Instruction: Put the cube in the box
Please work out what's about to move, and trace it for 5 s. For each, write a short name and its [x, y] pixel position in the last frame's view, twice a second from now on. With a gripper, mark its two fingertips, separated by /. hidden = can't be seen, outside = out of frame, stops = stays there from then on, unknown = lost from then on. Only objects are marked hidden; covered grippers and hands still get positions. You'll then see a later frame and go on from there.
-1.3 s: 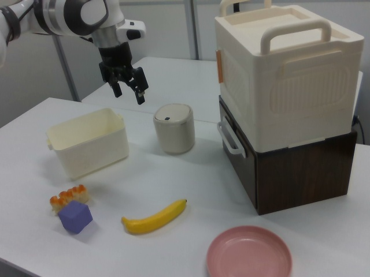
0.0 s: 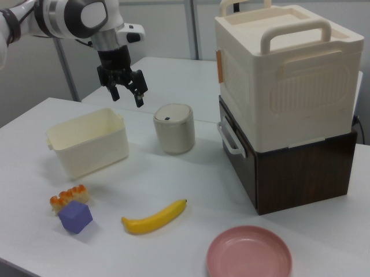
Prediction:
purple cube: [75, 217] [75, 217] [75, 217] [75, 217] [75, 217] [75, 217] [75, 217] [75, 217] [76, 216] [82, 168] [88, 112]
gripper: [141, 106]/[119, 101] [131, 122]/[108, 117] [117, 135]/[93, 130] [115, 137]/[91, 133] [108, 156]/[82, 153] [95, 177]/[69, 174] [90, 195]/[63, 192] [89, 212]/[63, 210] [86, 216]/[70, 216] [93, 158]/[77, 157] [97, 114]/[83, 110]

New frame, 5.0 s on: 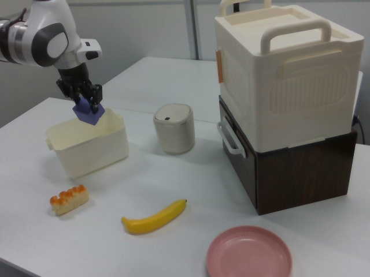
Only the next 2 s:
gripper: [97, 113]/[83, 110] [89, 125]/[77, 121] [94, 120]/[75, 113] [122, 106]/[103, 100] [138, 107]/[118, 101]

